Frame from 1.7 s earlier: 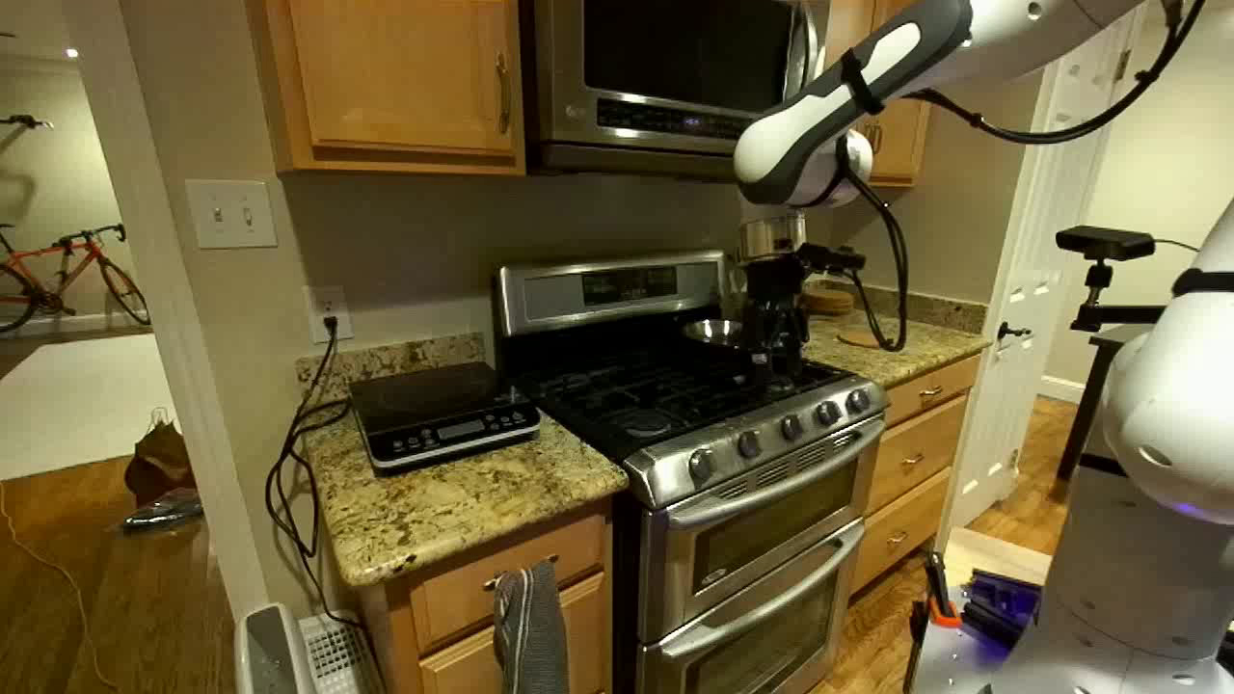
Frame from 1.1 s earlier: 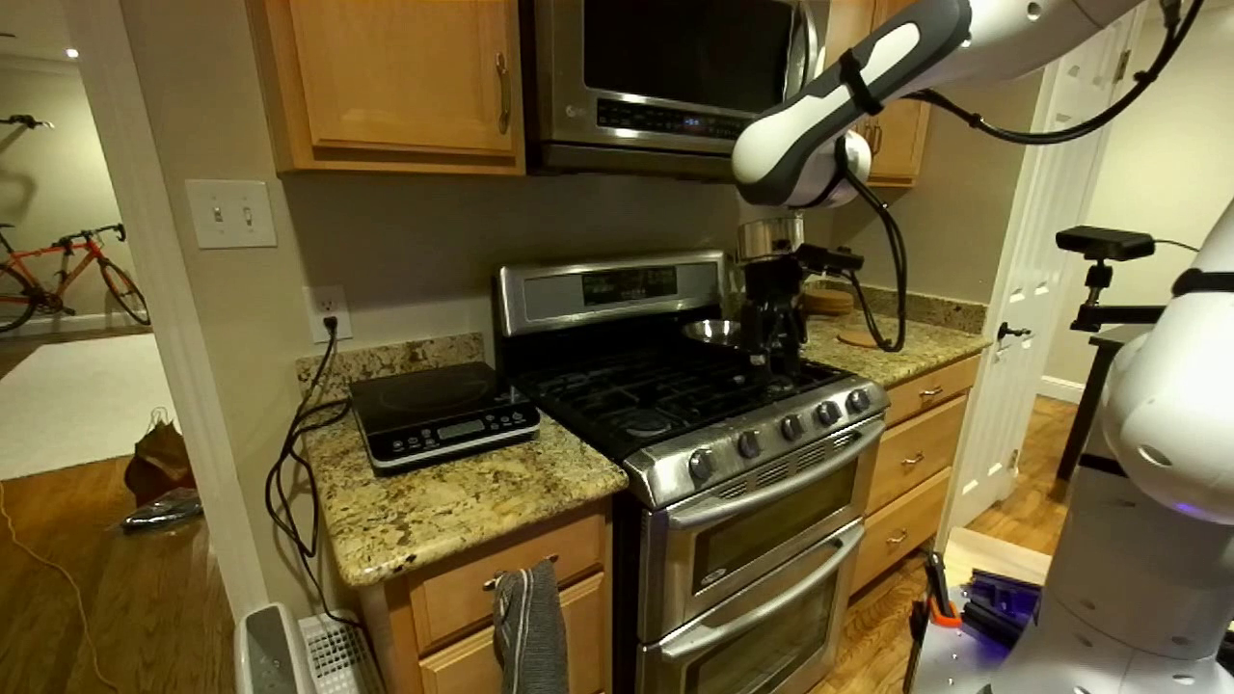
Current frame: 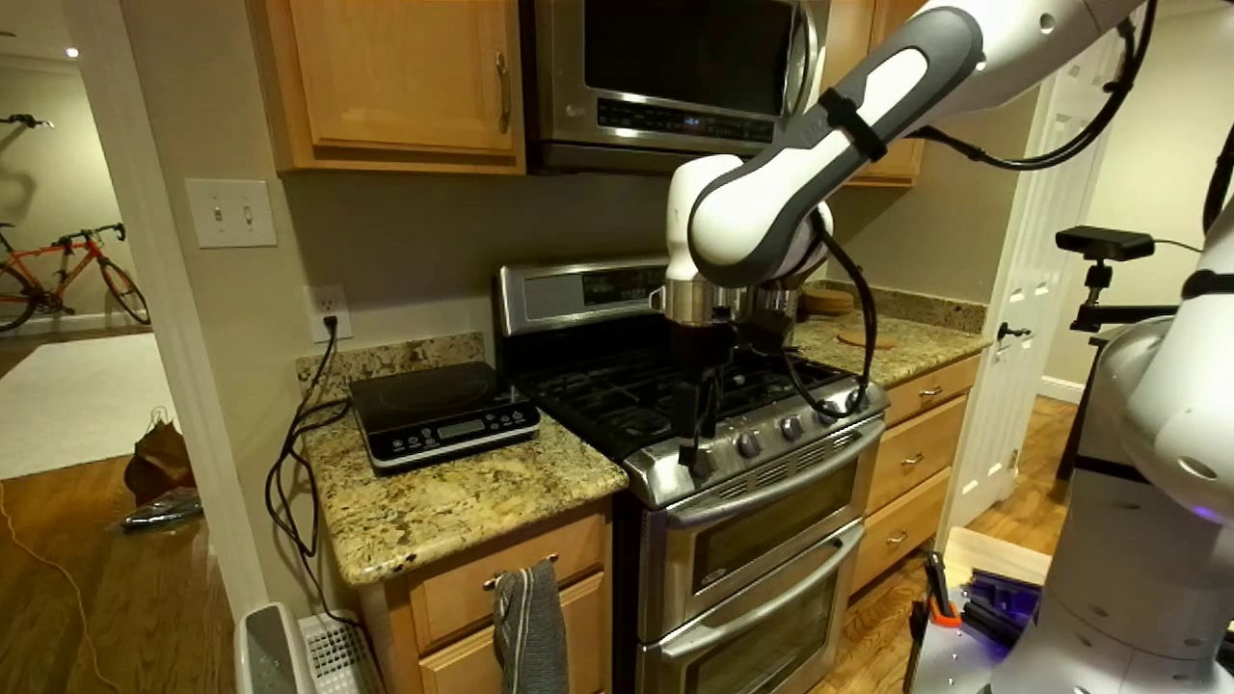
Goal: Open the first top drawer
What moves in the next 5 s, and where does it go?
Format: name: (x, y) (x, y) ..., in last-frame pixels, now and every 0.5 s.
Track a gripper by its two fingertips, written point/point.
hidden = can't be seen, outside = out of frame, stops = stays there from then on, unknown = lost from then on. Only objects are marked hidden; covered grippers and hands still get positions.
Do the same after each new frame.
gripper: (706, 434)/(689, 459) (697, 428)/(680, 455) (661, 459)/(646, 499) (629, 498)/(620, 549) (620, 500)/(613, 554) (607, 501)/(603, 557) (578, 552)/(577, 615) (552, 563)/(554, 626) (549, 564)/(552, 627) (556, 585)/(561, 649) (537, 580)/(544, 646)

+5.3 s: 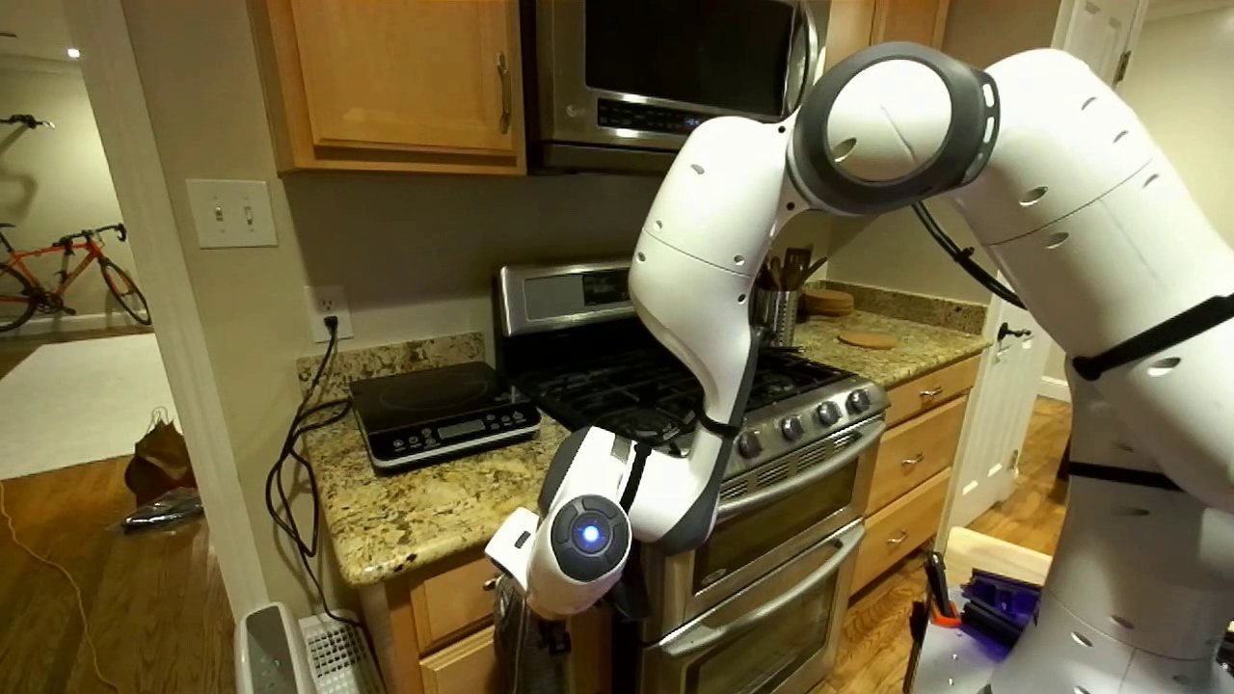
gripper: (537, 573)/(546, 638) (541, 569)/(549, 634) (533, 566)/(541, 631) (522, 555)/(530, 617) (521, 564)/(526, 606) (521, 572)/(524, 587) (522, 574)/(524, 584) (525, 578)/(527, 586) (567, 690)/outside (554, 652)/(563, 688) (529, 567)/(538, 628)

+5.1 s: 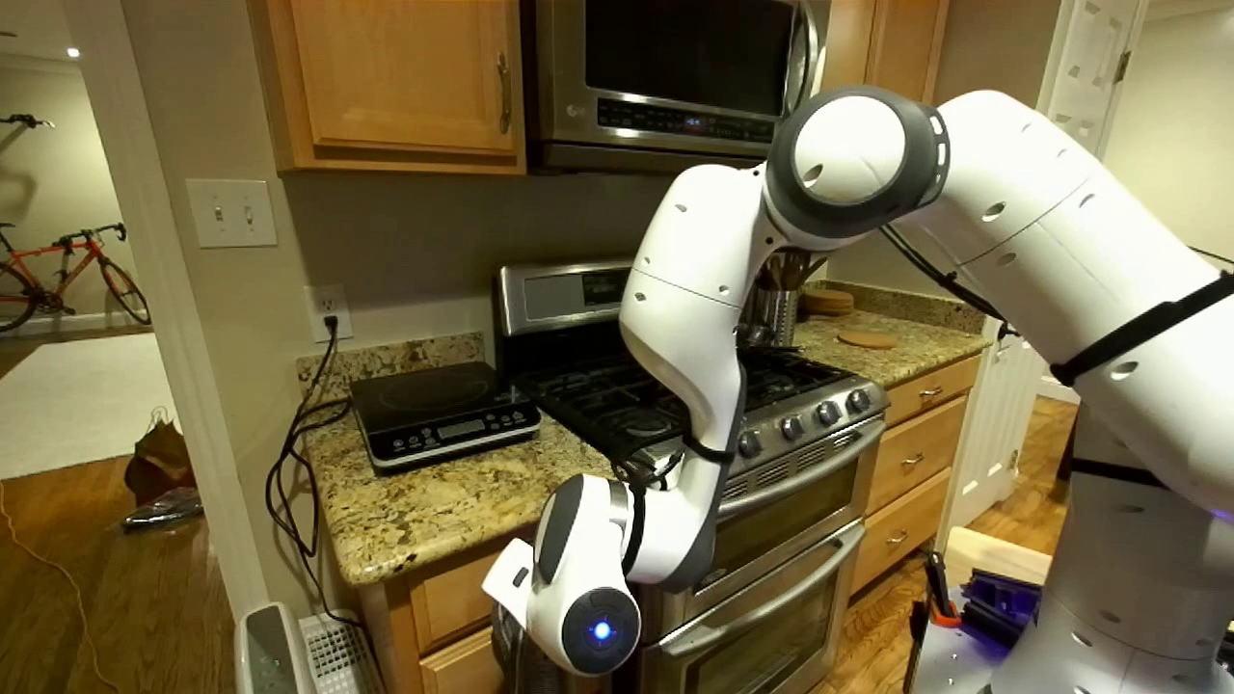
gripper: (527, 560)/(536, 622) (517, 544)/(526, 604) (521, 556)/(531, 615) (523, 558)/(533, 617) (519, 568)/(526, 619) (519, 570)/(523, 601) stops

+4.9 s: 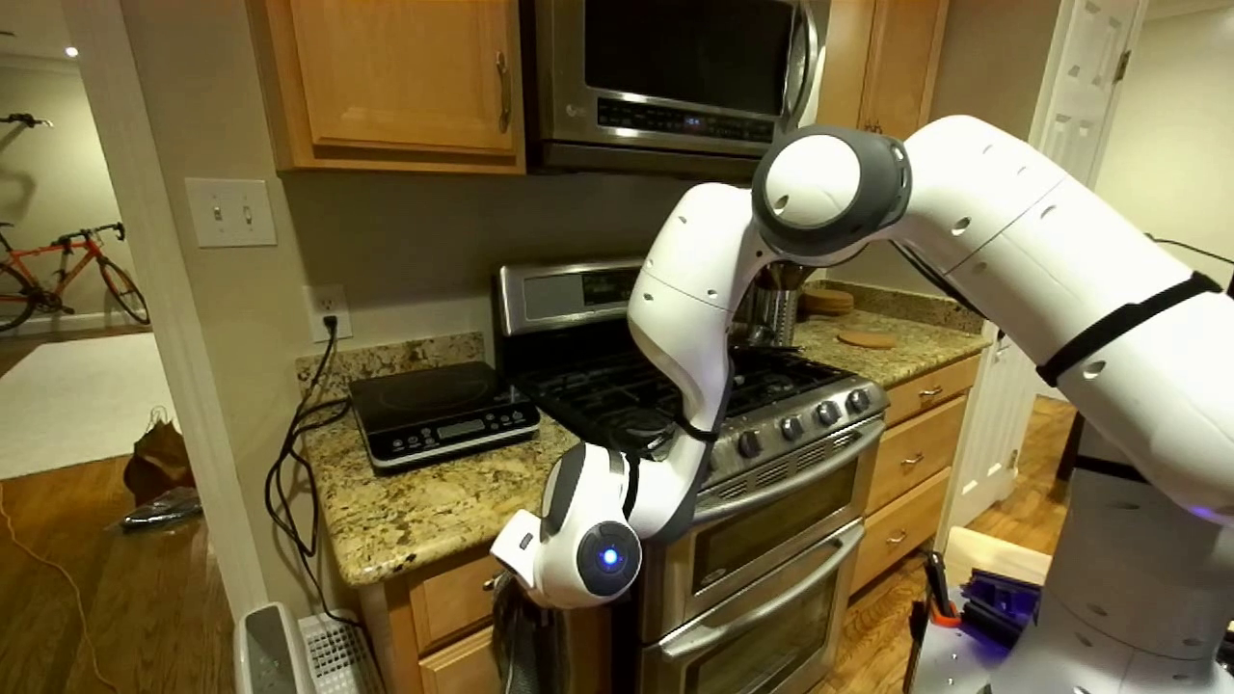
gripper: (519, 573)/(522, 591) (521, 576)/(524, 594) (527, 584)/(531, 602) (546, 683)/outside outside (544, 646)/outside (530, 580)/(549, 643) (526, 558)/(540, 607) (522, 559)/(533, 604) (520, 571)/(525, 593) (520, 573)/(524, 589)

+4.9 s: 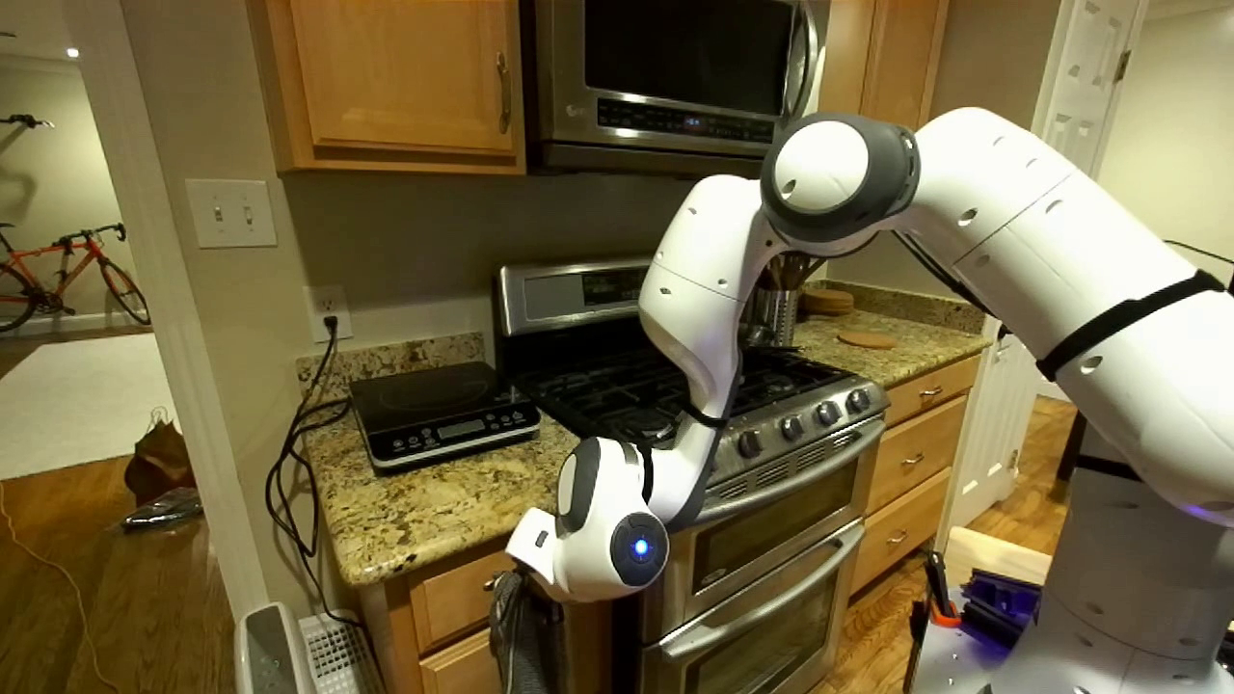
gripper: (520, 573)/(524, 589) (520, 574)/(524, 589) (519, 574)/(523, 590) (522, 579)/(526, 595) (527, 585)/(530, 601) (528, 607)/(530, 619) (538, 658)/(539, 663) (530, 626)/(539, 661) (524, 580)/(541, 640) stops

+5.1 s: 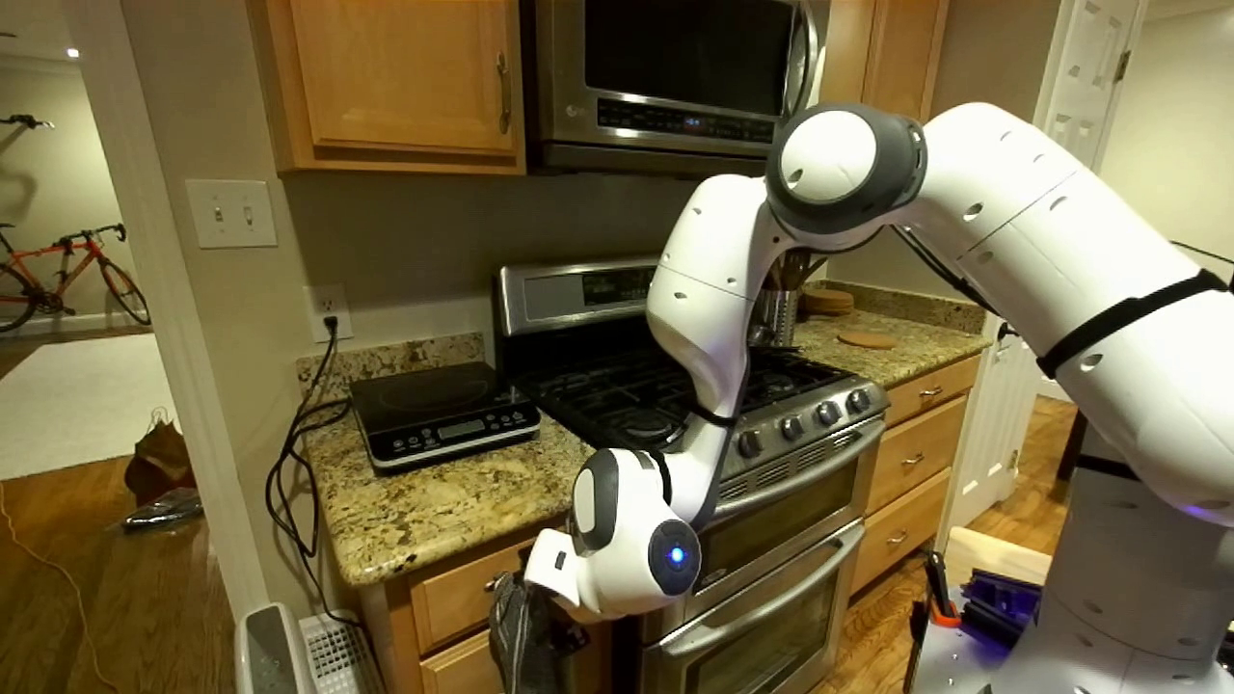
gripper: (521, 577)/(542, 635) (517, 572)/(537, 628) (518, 573)/(534, 615) (517, 574)/(523, 592) stops

